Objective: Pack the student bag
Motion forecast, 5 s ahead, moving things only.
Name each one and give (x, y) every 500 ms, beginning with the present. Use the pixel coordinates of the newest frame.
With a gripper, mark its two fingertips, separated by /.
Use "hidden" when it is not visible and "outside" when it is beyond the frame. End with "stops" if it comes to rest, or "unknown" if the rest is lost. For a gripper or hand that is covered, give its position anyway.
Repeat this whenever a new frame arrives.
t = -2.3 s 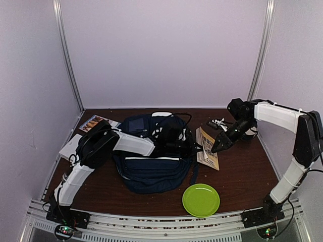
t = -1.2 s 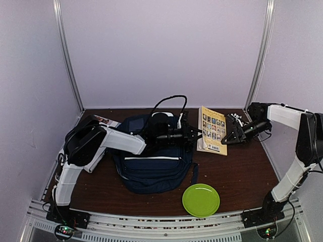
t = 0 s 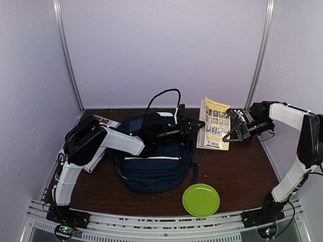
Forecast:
yellow paperback book: (215, 124) (214, 125) (210, 125) (200, 121) (138, 128) (113, 152) (110, 164) (114, 168) (126, 168) (146, 155) (158, 139)
navy blue backpack: (153, 153) (153, 153) (153, 153) (153, 153) (153, 153) (153, 153) (153, 153) (153, 149) (153, 148) (156, 147) (161, 142)
robot's left gripper: (203, 129)/(205, 124) (206, 128)/(207, 125) (205, 132)/(205, 131) (191, 125)/(192, 125) (131, 130)/(131, 130) (103, 157)/(103, 157) (100, 166)/(100, 166) (102, 170)/(102, 170) (114, 173)/(114, 173) (139, 156)/(140, 156) (147, 134)/(147, 134)
robot's right gripper: (223, 140)/(223, 140) (223, 140)/(223, 140) (223, 142)/(223, 142) (221, 141)/(221, 137) (187, 165)/(187, 154) (163, 184)/(161, 170) (160, 179)/(160, 171) (160, 139)/(160, 137) (161, 112)/(162, 110) (162, 116)/(163, 115) (168, 118)/(169, 116)

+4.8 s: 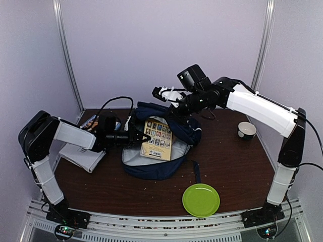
yellow paperback book: (157, 139) (159, 137) (160, 137) (160, 138) (160, 139) (162, 141) (162, 141) (164, 136) (166, 134) (168, 136) hidden
navy blue backpack: (160, 142) (163, 143) (164, 144) (165, 144) (165, 145) (166, 146) (167, 146) (167, 146) (168, 146) (171, 149) (170, 149)
robot's left gripper: (149, 139)/(149, 138) (149, 137)/(149, 137) (153, 136)/(154, 135) (150, 139)/(155, 136) (143, 141)/(155, 135) (139, 150)/(151, 150) (153, 166)/(153, 166) (152, 152)/(152, 152) (152, 149)/(155, 149) (118, 152)/(137, 153) (77, 154)/(94, 148)
robot's right gripper: (166, 116)/(166, 115) (170, 116)/(170, 115) (172, 117)/(172, 116) (173, 118)/(174, 116) (173, 117)/(174, 116) (173, 118)/(174, 117) (174, 118)/(174, 117) (174, 118)/(174, 117) (176, 117)/(177, 116) (181, 126)/(181, 125) (165, 162)/(164, 149)

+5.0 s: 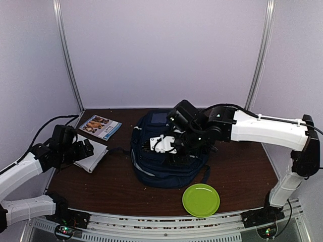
white book with small stripes: (83, 153) (83, 153) (83, 153) (83, 153) (83, 153) (97, 160) (114, 170) stops
robot's left gripper: (76, 154)/(92, 147) (66, 170)/(81, 160) (59, 153)/(73, 143) (62, 136)/(76, 129) (71, 140)/(84, 134) (86, 145)/(101, 140) (104, 148)/(120, 147) (78, 132)/(93, 128) (85, 168)/(97, 162) (89, 173)/(100, 168) (91, 173)/(102, 168)
robot's right gripper: (163, 165)/(162, 151) (136, 175)/(136, 163) (127, 178)/(129, 166) (150, 188)/(150, 176) (155, 183)/(155, 170) (156, 180)/(157, 168) (153, 172)/(155, 162) (135, 155)/(140, 145) (127, 168)/(133, 161) (126, 167)/(133, 161) (124, 169)/(130, 165)

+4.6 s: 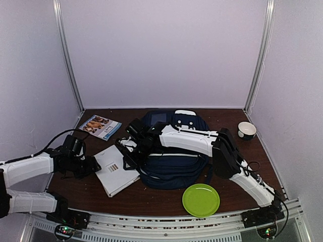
white book with small stripes: (114, 170) (112, 172) (111, 169) (110, 164) (115, 161) (115, 155) (115, 147) (120, 146) (123, 144) (123, 145) (122, 147)
robot's left gripper: (90, 173)/(101, 168) (92, 173)/(102, 167) (93, 172)/(102, 167) (83, 162)/(97, 154) (94, 170)/(105, 161) (102, 163)/(110, 154) (107, 154)/(111, 148) (110, 149)/(113, 146) (114, 143)/(115, 142) (112, 143)/(113, 142) (111, 145)/(112, 144)
robot's right gripper: (126, 168)/(133, 162) (125, 170)/(130, 167) (125, 171)/(126, 171) (122, 163)/(122, 163) (129, 158)/(130, 158) (130, 150)/(130, 150) (133, 147)/(133, 147) (138, 149)/(142, 149) (166, 129)/(169, 124) (182, 171)/(182, 164) (178, 178)/(177, 170)

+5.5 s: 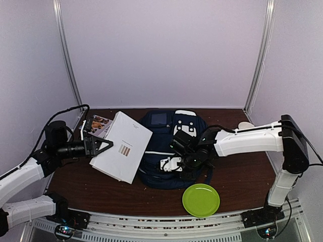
white book with small stripes: (122, 147) (123, 152) (135, 157) (158, 160) (165, 152) (168, 141) (169, 142) (170, 143) (170, 143) (170, 143) (174, 138)
robot's left gripper: (111, 145)/(112, 144) (110, 145)/(110, 144) (126, 159)/(125, 158) (150, 158)/(152, 156) (162, 146)/(162, 142) (159, 138)/(159, 134) (157, 142)/(162, 130) (137, 138)/(150, 128) (127, 147)/(147, 157) (152, 171)/(152, 171) (162, 152)/(162, 152)
robot's right gripper: (178, 174)/(178, 172) (181, 130)/(182, 129) (180, 107)/(181, 106) (182, 110)/(182, 109) (184, 111)/(184, 110) (184, 110)/(184, 109) (188, 118)/(188, 117) (189, 116)/(189, 115) (189, 118)/(189, 117) stops

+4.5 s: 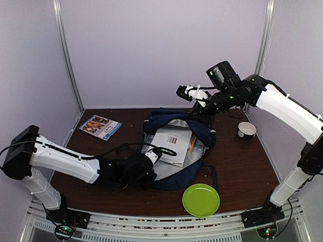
white book with small stripes: (170, 143) (174, 137) (176, 136) hidden hidden hidden hidden hidden hidden hidden hidden
book with dog photo cover: (100, 127) (100, 127) (100, 127) (100, 127) (100, 127) (100, 127) (100, 127) (100, 127) (103, 128) (120, 134) (122, 138)
robot's left gripper: (152, 171)/(152, 171) (162, 152)/(162, 152) (171, 146)/(171, 146) (141, 157)/(146, 161) (94, 141)/(106, 140) (100, 122)/(109, 119) (86, 115)/(96, 111) (81, 121)/(94, 114) (88, 124)/(100, 116) (107, 127)/(122, 125) (109, 130)/(125, 134)
robot's right gripper: (188, 118)/(188, 117) (187, 119)/(188, 118) (187, 121)/(188, 120) (181, 146)/(181, 145) (180, 151)/(181, 143) (197, 148)/(198, 137) (200, 150)/(202, 137) stops

